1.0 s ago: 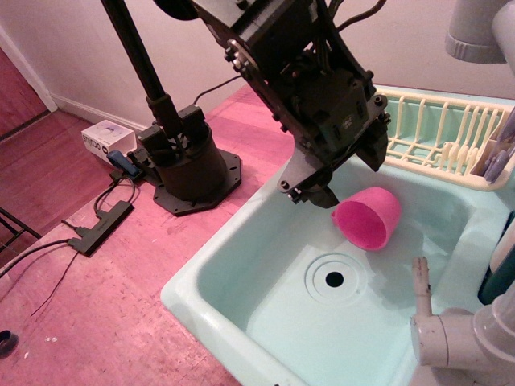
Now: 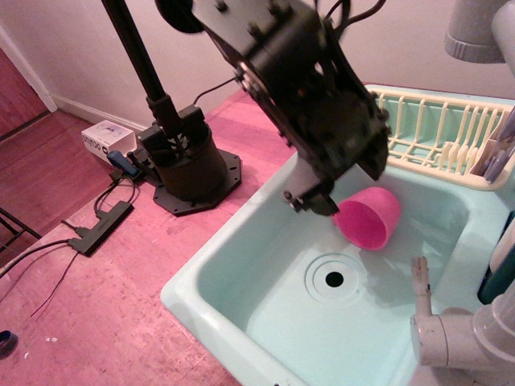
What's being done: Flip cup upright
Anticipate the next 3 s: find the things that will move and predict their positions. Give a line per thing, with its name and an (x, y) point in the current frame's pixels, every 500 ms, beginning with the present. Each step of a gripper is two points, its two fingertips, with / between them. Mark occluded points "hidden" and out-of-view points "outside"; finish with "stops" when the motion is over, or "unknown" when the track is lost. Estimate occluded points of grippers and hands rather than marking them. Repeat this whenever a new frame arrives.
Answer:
black robot gripper: (334, 213)/(376, 179) (376, 263)/(419, 232) (385, 258)/(426, 228) (400, 212)/(441, 181) (410, 224)/(435, 207) (394, 216)/(439, 185) (391, 215)/(440, 181)

